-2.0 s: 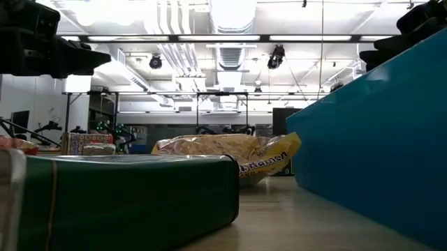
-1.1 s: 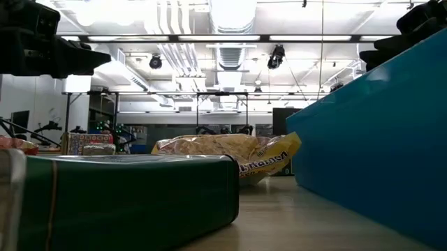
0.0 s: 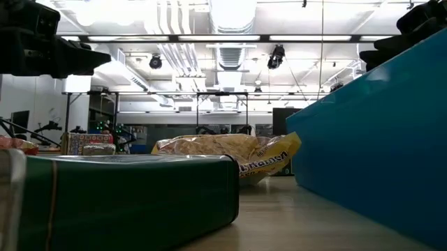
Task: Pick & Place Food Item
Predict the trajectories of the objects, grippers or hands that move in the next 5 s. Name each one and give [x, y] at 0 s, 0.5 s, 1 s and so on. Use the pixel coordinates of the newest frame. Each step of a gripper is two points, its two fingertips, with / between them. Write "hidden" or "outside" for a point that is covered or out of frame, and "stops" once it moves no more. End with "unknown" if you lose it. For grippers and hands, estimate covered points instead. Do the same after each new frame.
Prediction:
robot's right gripper: [373, 47]/[361, 56] [378, 3]/[364, 16] outside/[371, 0] [347, 18]/[341, 27] [297, 20]/[295, 27] [263, 67]/[263, 67] [245, 105]/[248, 103] [236, 123]/[243, 119] [226, 138]/[238, 132] [230, 149]/[240, 140] [232, 153]/[243, 146]

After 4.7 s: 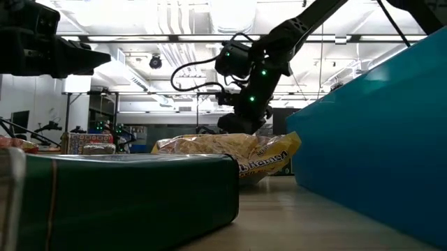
orange ramen packet: hidden hidden hidden hidden hidden [232, 130] [245, 87] [281, 40] [341, 17] [407, 20] [444, 20]
robot's right gripper: [231, 150]/[242, 142] [231, 154]/[242, 147] [232, 153]/[237, 150] [235, 151]/[235, 151] [238, 144]/[238, 144] [240, 113]/[241, 113] [255, 75]/[255, 75] [288, 21]/[288, 21] [340, 0]/[339, 1] [446, 1]/[446, 2] outside

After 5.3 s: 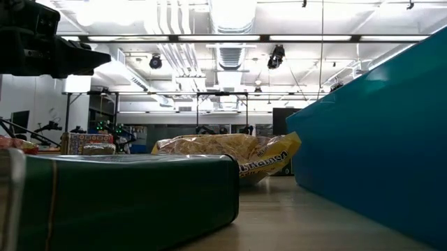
robot's right gripper: outside outside outside outside outside [443, 17]/[439, 32] [359, 20]/[361, 26] [297, 28]/[294, 34] [283, 30]/[267, 40] [253, 79]/[245, 93] [231, 124]/[226, 133]

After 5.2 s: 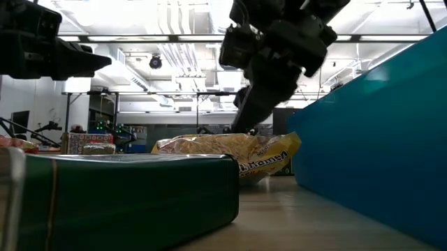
yellow ramen packet: [226, 158] [214, 151] [209, 153] [209, 155] [211, 156] [220, 157] [224, 157] stops
robot's right gripper: [236, 131]/[231, 140] [240, 153]/[234, 159] [242, 159]/[236, 164] [243, 163]/[241, 165] [240, 162]/[240, 162] [233, 147]/[233, 147] [243, 151]/[243, 151] [243, 152]/[243, 151] [246, 132]/[241, 130] [258, 142]/[242, 137] [245, 130]/[233, 128]

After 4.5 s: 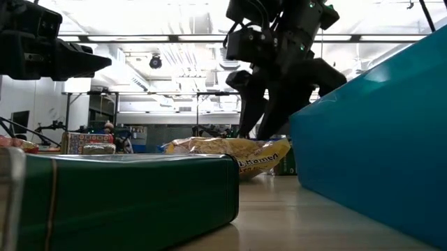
robot's right gripper: [258, 142]/[242, 137] [245, 130]/[233, 128] [251, 116]/[246, 117] [262, 127]/[247, 123] [250, 126]/[233, 124] [256, 135]/[226, 126] [259, 151]/[228, 139] [251, 172]/[222, 158] [252, 171]/[234, 164] [242, 166]/[241, 166] [239, 160]/[239, 160]

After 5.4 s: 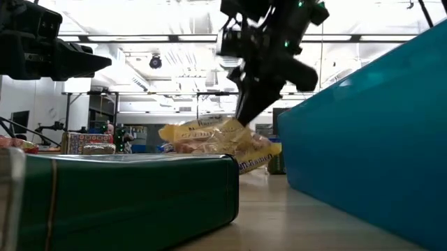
yellow ramen packet: [220, 146] [229, 130] [240, 100] [253, 60] [273, 19] hidden hidden hidden hidden hidden hidden
robot's right gripper: [236, 127]/[236, 127] [240, 106]/[240, 105] [246, 74]/[246, 74] [255, 42]/[256, 41] outside outside outside outside outside outside outside

